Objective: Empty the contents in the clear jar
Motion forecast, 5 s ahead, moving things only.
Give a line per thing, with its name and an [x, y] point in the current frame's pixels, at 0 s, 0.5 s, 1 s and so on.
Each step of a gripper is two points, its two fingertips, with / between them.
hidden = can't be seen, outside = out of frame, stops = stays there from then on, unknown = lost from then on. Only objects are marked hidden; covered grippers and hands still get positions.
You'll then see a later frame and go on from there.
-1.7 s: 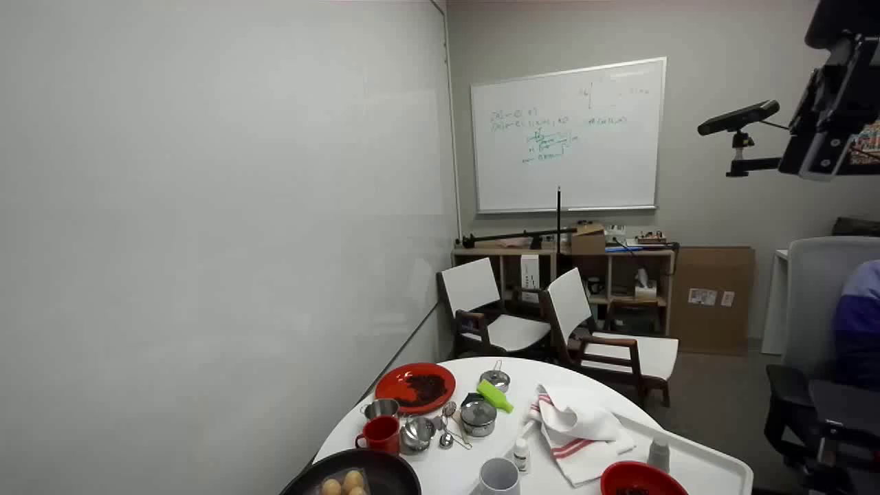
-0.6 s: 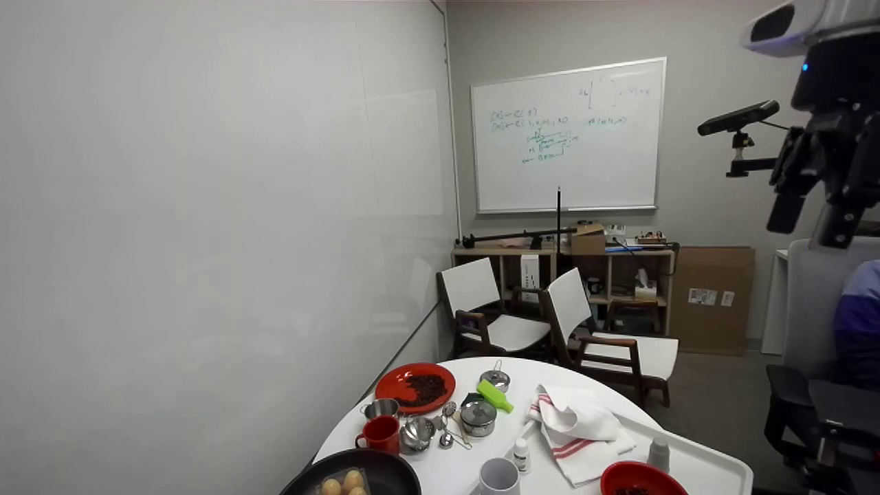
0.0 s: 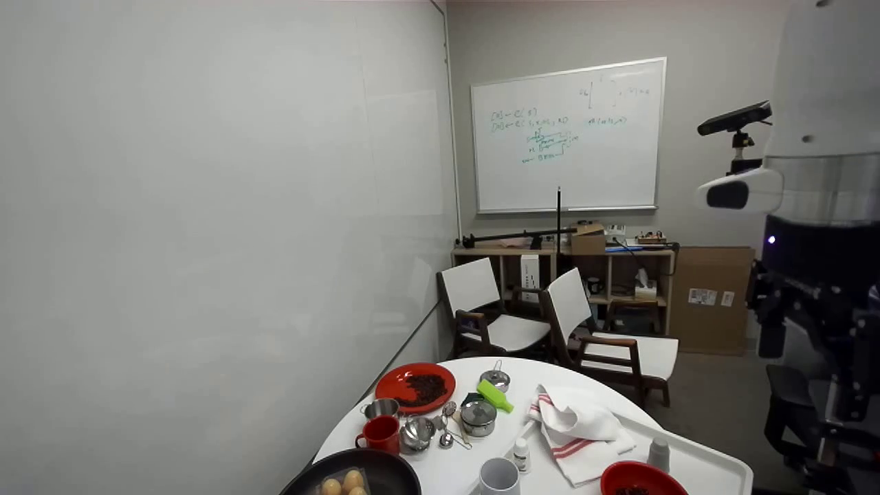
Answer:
gripper: [772, 358]/[838, 418] [714, 390]/[764, 463] [702, 387]/[736, 458] [704, 388]/[742, 457] [668, 396]/[708, 459] [644, 443]/outside [635, 480]/outside [621, 487]/outside [626, 470]/outside [612, 478]/outside [587, 489]/outside

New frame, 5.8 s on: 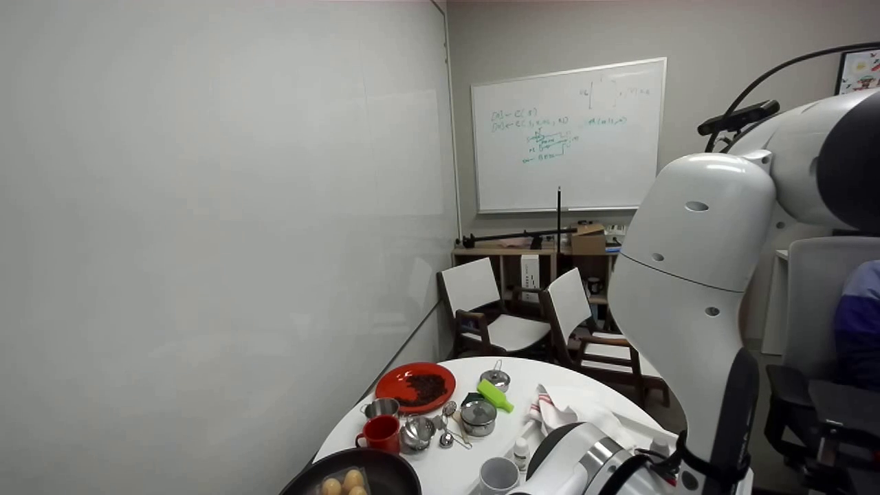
clear plastic jar: hidden hidden hidden hidden hidden [611, 479] [624, 462] [638, 444] [648, 437] [663, 428] [677, 424]
gripper: outside outside outside outside [564, 480]/[574, 494] [575, 443]/[583, 458] [600, 431]/[604, 446] [612, 416]/[612, 431] [625, 405]/[624, 420] [639, 399]/[637, 414] [654, 395]/[648, 408]

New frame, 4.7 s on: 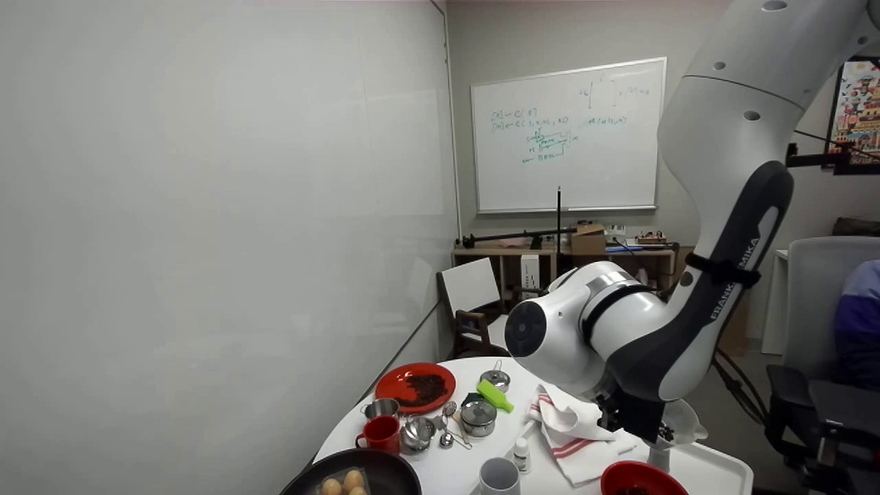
clear plastic jar: [670, 424] [680, 425] [683, 422] [688, 421] [691, 419] [689, 419] [679, 424] [651, 427] [630, 413] hidden hidden
gripper: [644, 396]/[640, 410] [657, 396]/[650, 408] [666, 396]/[657, 406] [674, 394]/[664, 402] [681, 393]/[670, 400] [681, 388]/[670, 394] [666, 399]/[657, 405] [635, 397]/[627, 404] [627, 389]/[618, 396] [631, 383]/[623, 389] [636, 377]/[628, 382]

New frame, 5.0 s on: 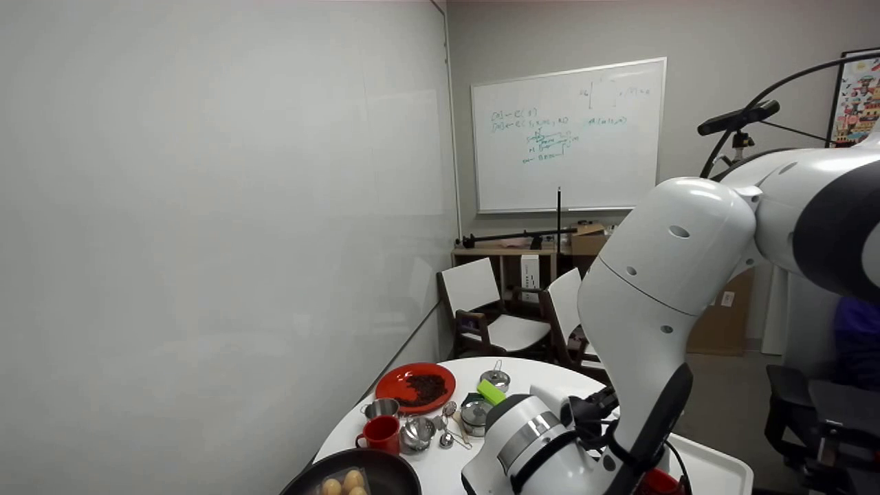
gripper: [636, 377]/[628, 382] [636, 376]/[628, 380] [635, 375]/[627, 379] [636, 372]/[628, 376] [638, 371]/[630, 374] [637, 368]/[629, 371] [634, 378]/[626, 382] [611, 410]/[603, 416] [594, 433]/[588, 443] [585, 450]/[582, 464] [572, 469]/[572, 485]

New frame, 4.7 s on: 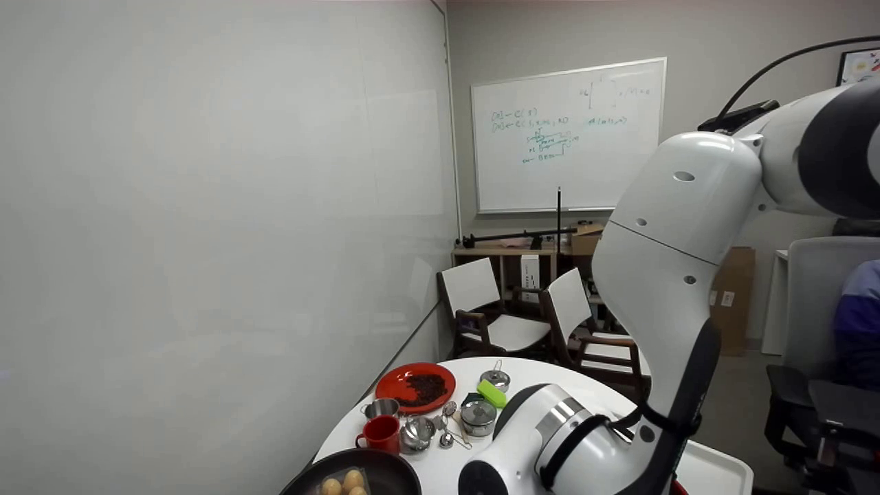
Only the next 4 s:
gripper: [579, 459]/[577, 474] [571, 479]/outside outside outside outside outside [594, 475]/outside [598, 415]/[586, 466] [606, 388]/[588, 434]

